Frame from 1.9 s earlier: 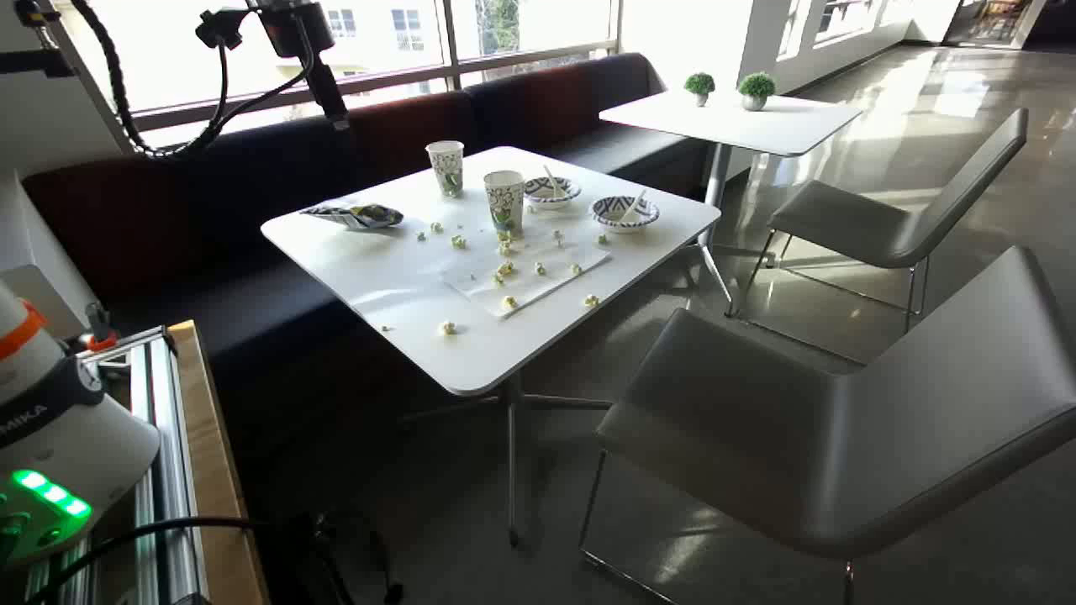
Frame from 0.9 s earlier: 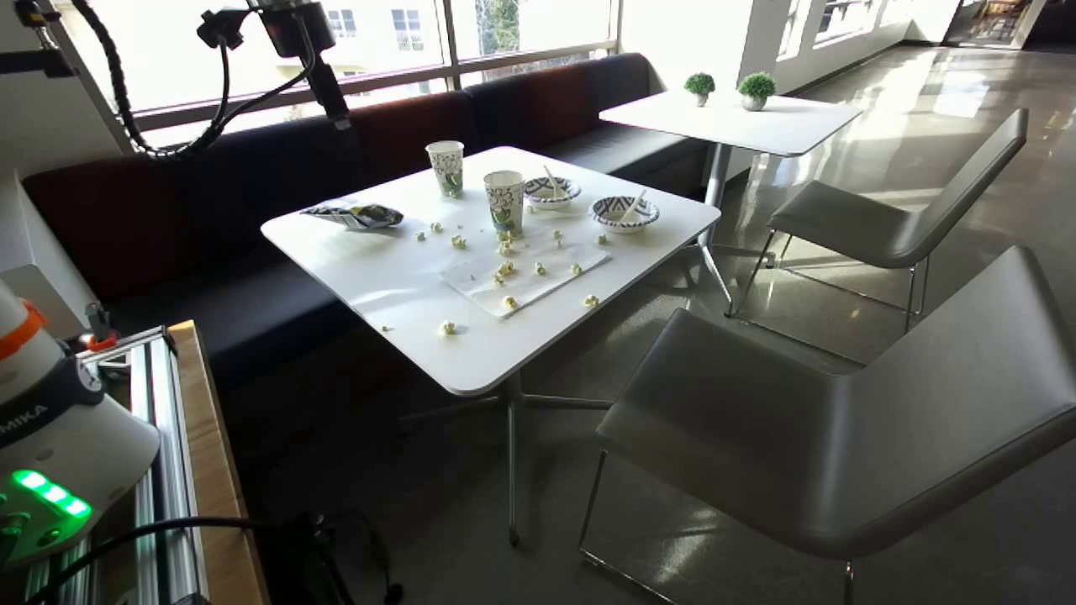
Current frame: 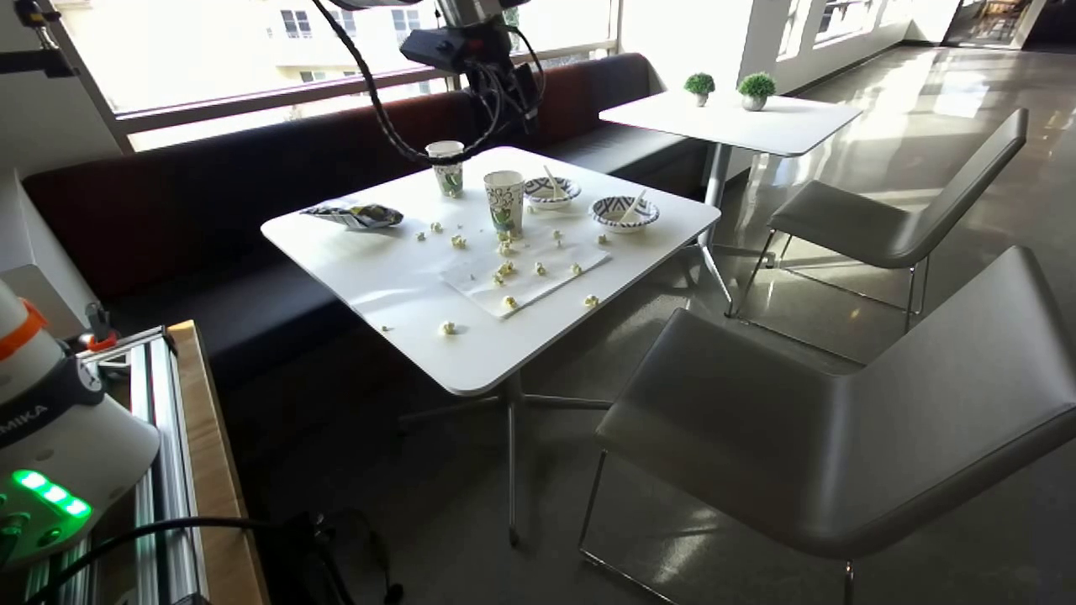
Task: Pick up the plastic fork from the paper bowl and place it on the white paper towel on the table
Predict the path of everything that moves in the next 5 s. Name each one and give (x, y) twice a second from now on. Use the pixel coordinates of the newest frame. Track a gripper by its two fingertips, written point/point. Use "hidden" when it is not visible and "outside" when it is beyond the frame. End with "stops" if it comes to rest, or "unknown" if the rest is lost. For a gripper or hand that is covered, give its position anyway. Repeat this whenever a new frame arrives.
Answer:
gripper: (532, 130)/(500, 120) (571, 154)/(535, 142) (611, 174)/(574, 163) (612, 172)/(576, 161) (613, 174)/(578, 163) (618, 188)/(583, 177) (634, 205)/(599, 196) (644, 211)/(611, 204) (641, 212)/(622, 208) stops

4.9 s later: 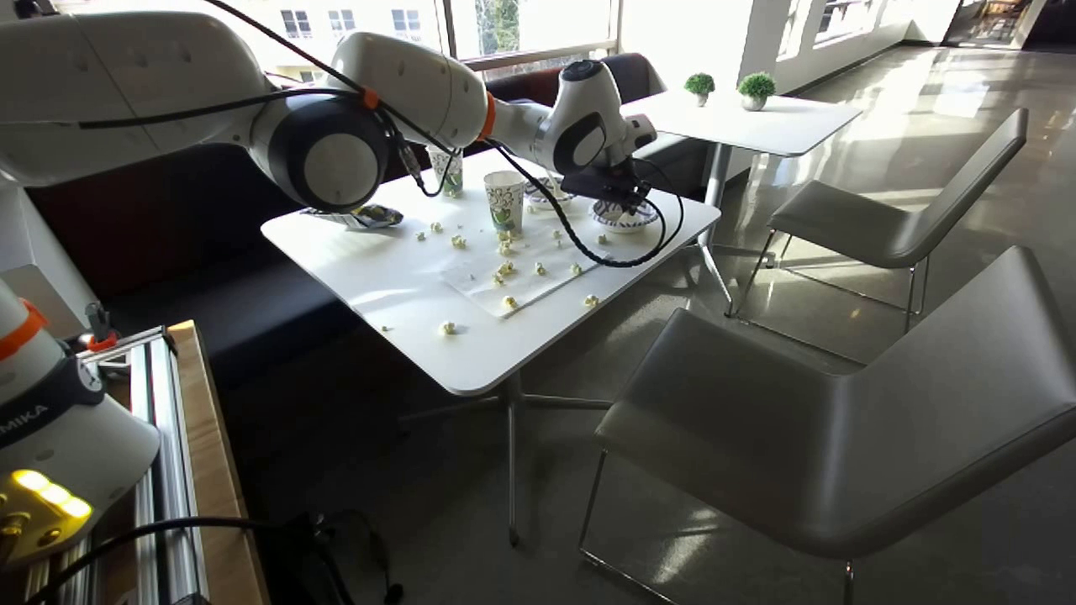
white plastic fork: (630, 210) (629, 190) (626, 169) (605, 179) (579, 195) (557, 214) (540, 229) (528, 238) (516, 247) (510, 252) (509, 254)
gripper: (635, 213)/(629, 212) (636, 193)/(631, 192) (637, 174)/(632, 173) (608, 184)/(603, 183) (593, 198)/(589, 197) (551, 227)/(547, 226) (551, 232)/(548, 231) (511, 232)/(508, 230) (510, 241)/(507, 239) (522, 245)/(519, 243) (524, 247)/(512, 241)

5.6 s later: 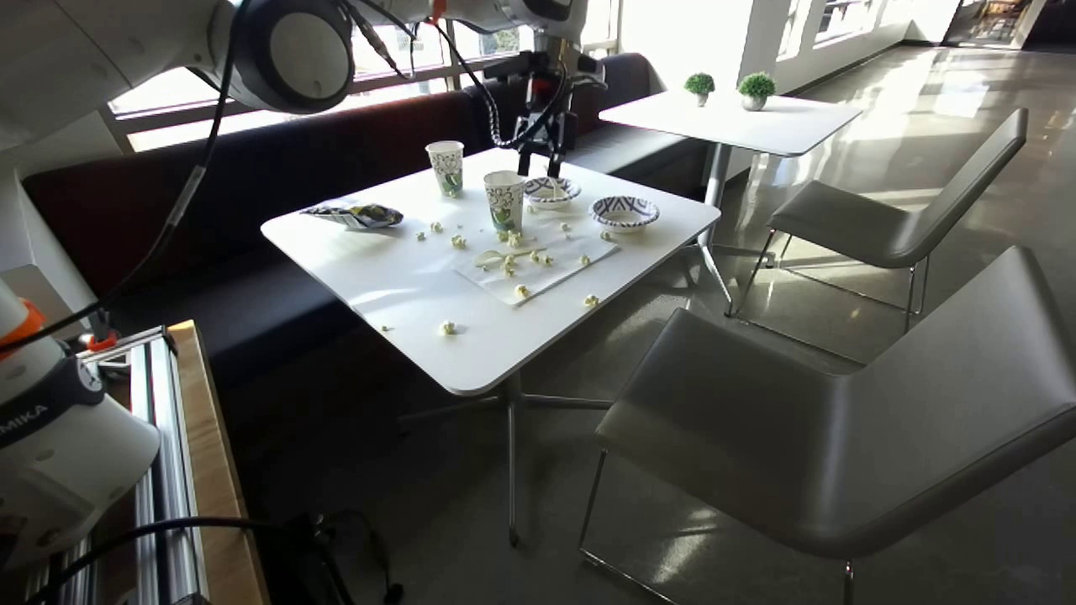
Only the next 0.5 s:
gripper: (554, 178)/(526, 178) (567, 114)/(528, 126)

